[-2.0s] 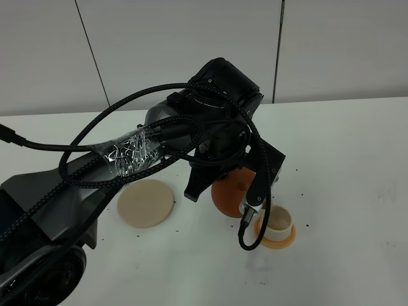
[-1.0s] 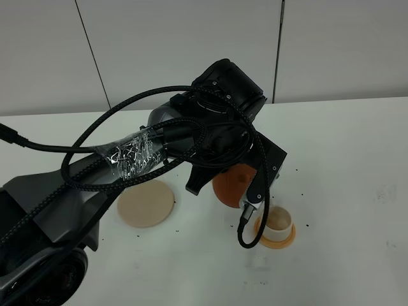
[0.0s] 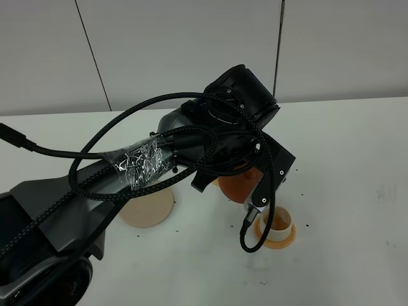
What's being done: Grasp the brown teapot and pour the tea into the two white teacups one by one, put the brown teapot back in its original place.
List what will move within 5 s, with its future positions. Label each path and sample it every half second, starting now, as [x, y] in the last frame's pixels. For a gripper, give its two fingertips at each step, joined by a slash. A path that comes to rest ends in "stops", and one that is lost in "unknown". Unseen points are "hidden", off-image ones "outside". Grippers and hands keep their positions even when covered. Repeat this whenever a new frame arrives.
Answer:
brown teapot: [242, 181] [242, 187] [242, 191] [242, 190] [242, 189] [242, 189] [242, 189] [242, 189] stops
black robot gripper: [198, 189]/[207, 176] [199, 194]/[209, 181] [200, 198]/[210, 185] [201, 198]/[210, 185] [201, 198]/[210, 184] [201, 197]/[210, 184] stops

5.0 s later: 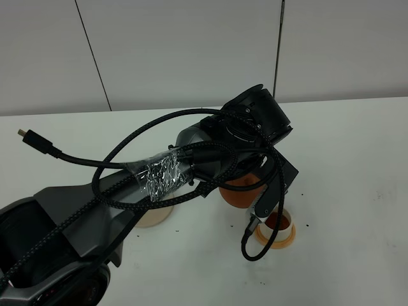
brown teapot: [243, 185] [245, 188] [247, 190] [260, 186] [273, 179] [276, 175] [285, 176] [283, 172] [255, 139] [206, 119] [187, 140]
black robot gripper: [201, 194]/[211, 181] [204, 198]/[213, 184] [206, 201]/[216, 187] [217, 199]/[226, 185] [229, 195]/[236, 180] [237, 193]/[242, 179] [247, 195]/[250, 180] [245, 191]/[248, 177] [214, 162]/[220, 147] [161, 141]/[169, 127] [141, 156]/[150, 142]

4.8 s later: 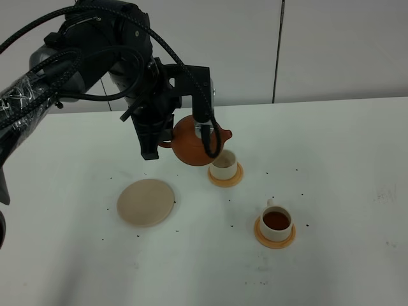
brown teapot: [196, 140] [166, 140] [173, 147] [178, 142] [180, 137] [184, 136] [185, 139] [187, 143] [190, 141] [188, 140] [186, 140]
black robot gripper: [150, 157]/[159, 143] [121, 154]/[131, 140] [130, 161]/[140, 147] [132, 159]/[142, 144] [132, 154]/[142, 140] [136, 154]/[146, 140] [139, 158]/[149, 144] [142, 161]/[152, 147] [146, 160]/[156, 145] stops

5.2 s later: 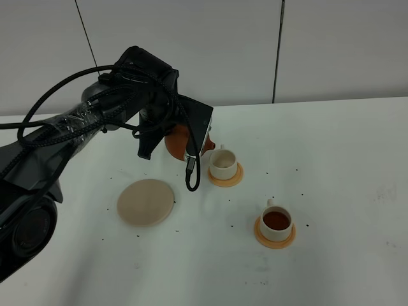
black robot gripper: [144, 157]/[154, 143] [145, 157]/[155, 143] [143, 156]/[153, 142] [140, 152]/[151, 138] [144, 151]/[154, 138] [146, 150]/[157, 137] [146, 150]/[156, 137] [146, 152]/[156, 138] [147, 151]/[157, 138] stops

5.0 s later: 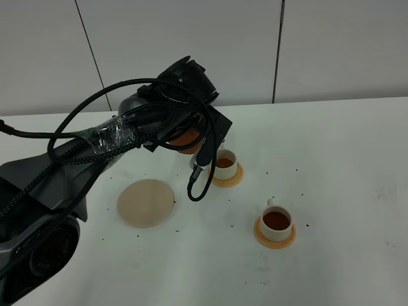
brown teapot: [190, 134] [190, 133] [188, 133] [187, 133] [187, 133] [189, 133] [190, 134] [190, 138] [186, 143] [186, 144] [192, 142]
black robot gripper: [149, 149]/[159, 136] [150, 149]/[160, 135] [148, 148]/[158, 135] [148, 148]/[158, 135] [148, 148]/[158, 135] [150, 148]/[160, 135] [151, 150]/[161, 137] [153, 155]/[162, 142] [152, 161]/[161, 147] [155, 162]/[163, 148] [165, 161]/[170, 147]

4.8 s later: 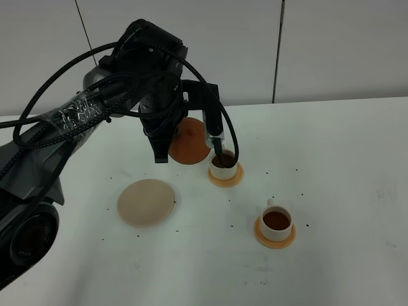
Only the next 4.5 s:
brown teapot: [189, 141] [197, 144] [180, 156] [163, 168] [149, 185] [141, 185] [141, 189] [143, 195] [138, 198] [137, 198]
black robot gripper: [161, 161]/[167, 147] [170, 163]/[174, 149] [155, 176]/[155, 162] [139, 189]/[137, 174] [131, 206]/[125, 191] [126, 208]/[119, 194] [126, 213]/[119, 198] [127, 218]/[120, 203] [124, 219]/[116, 205] [122, 220]/[114, 206]

